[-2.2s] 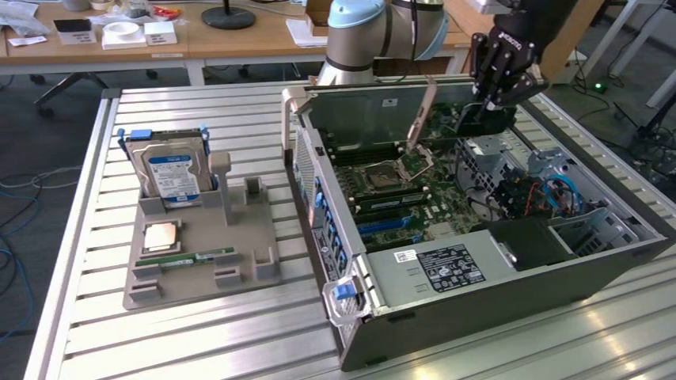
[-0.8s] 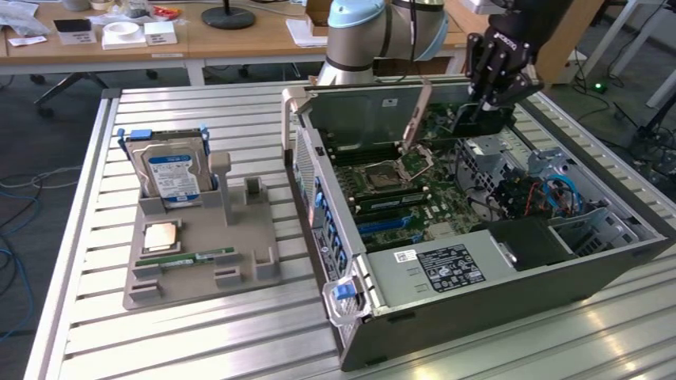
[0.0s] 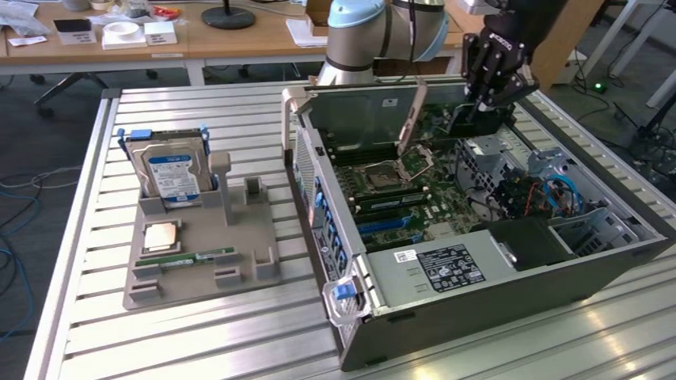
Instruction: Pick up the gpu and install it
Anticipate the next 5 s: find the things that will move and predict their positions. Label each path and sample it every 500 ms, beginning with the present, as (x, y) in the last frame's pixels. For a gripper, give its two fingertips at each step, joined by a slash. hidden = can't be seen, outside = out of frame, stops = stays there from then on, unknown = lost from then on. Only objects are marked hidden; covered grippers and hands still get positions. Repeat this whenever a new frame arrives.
graphics card with metal bracket: (454, 122) (452, 124) (449, 125) (447, 127) (446, 128) (446, 128) (445, 129) (444, 130) (443, 132) stops
gripper: (464, 115)/(470, 123) (462, 117)/(467, 124) (460, 118)/(465, 125) (458, 120)/(464, 127) (457, 121)/(463, 129) (457, 122)/(462, 129) (456, 123)/(462, 130) (455, 125)/(460, 132) stops

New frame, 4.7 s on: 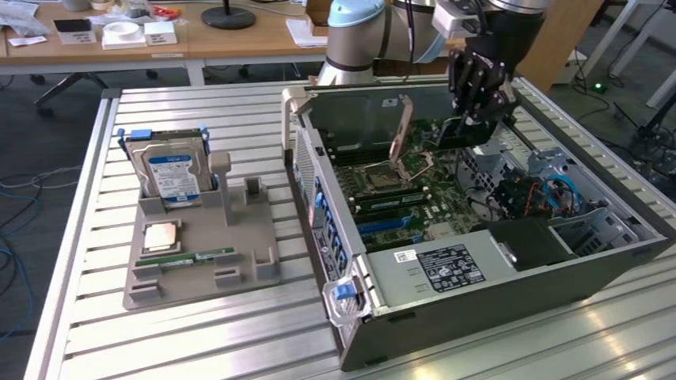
graphics card with metal bracket: (441, 134) (440, 135) (440, 136) (438, 136) (435, 136) (433, 137) (432, 137) (430, 137) stops
gripper: (453, 127)/(458, 135) (452, 129)/(457, 137) (452, 130)/(457, 137) (450, 130)/(455, 137) (447, 130)/(452, 138) (444, 131)/(449, 138) (443, 131)/(448, 138) stops

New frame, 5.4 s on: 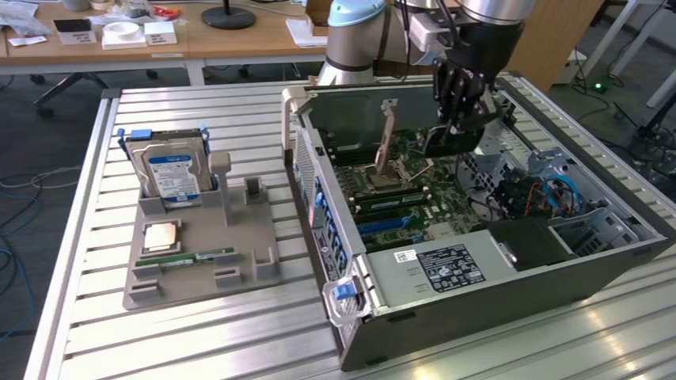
graphics card with metal bracket: (428, 142) (428, 142) (428, 142) (427, 143) (427, 144) (427, 146) (426, 148) (426, 150) (425, 154) (423, 158) (421, 163)
gripper: (439, 136)/(444, 143) (439, 137)/(443, 144) (439, 137)/(443, 144) (438, 137)/(443, 145) (438, 138)/(442, 145) (438, 139)/(443, 147) (438, 141)/(442, 149) (437, 143)/(442, 151) (438, 147)/(442, 154) (437, 151)/(441, 159) (435, 156)/(439, 163)

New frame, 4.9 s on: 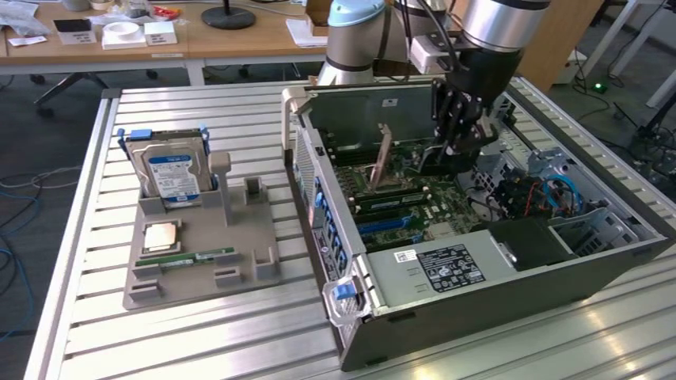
graphics card with metal bracket: (421, 163) (420, 167) (419, 169) (419, 169) (418, 170) (417, 172) (416, 174) (415, 176) (413, 178) stops
gripper: (435, 155)/(440, 163) (433, 159)/(438, 167) (432, 162)/(437, 169) (432, 162)/(437, 169) (432, 162)/(436, 170) (431, 165)/(435, 172) (430, 167)/(434, 174) (430, 167)/(434, 175) (428, 168)/(433, 176) (425, 171)/(430, 179) (425, 173)/(429, 181)

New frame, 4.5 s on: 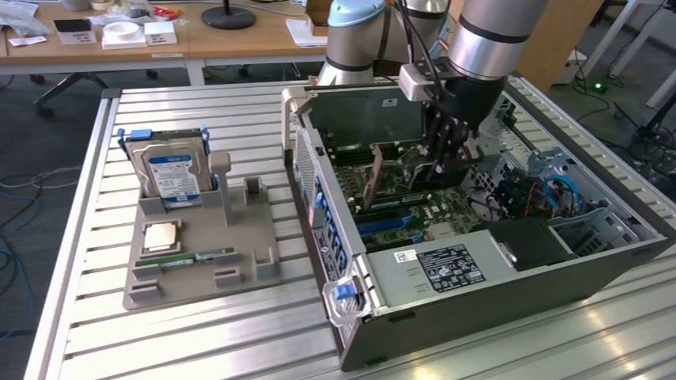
graphics card with metal bracket: (412, 179) (411, 182) (410, 185) (408, 187) (405, 189) (403, 190) (403, 192) (401, 193) stops
gripper: (425, 171)/(430, 179) (425, 173)/(429, 181) (424, 175)/(428, 183) (421, 177)/(426, 185) (418, 179)/(423, 187) (415, 182)/(420, 190) (414, 183)/(418, 191) (411, 185)/(416, 193) (410, 186)/(414, 194) stops

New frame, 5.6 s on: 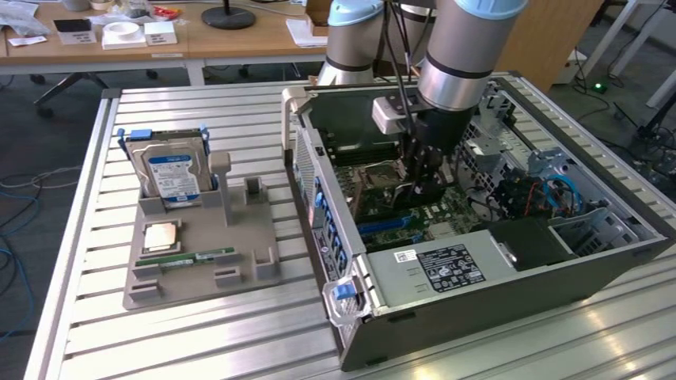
gripper: (406, 189)/(410, 197) (405, 189)/(409, 197) (404, 189)/(409, 197) (403, 190)/(408, 198) (402, 191)/(406, 199) (401, 193)/(405, 201) (398, 195)/(402, 203) stops

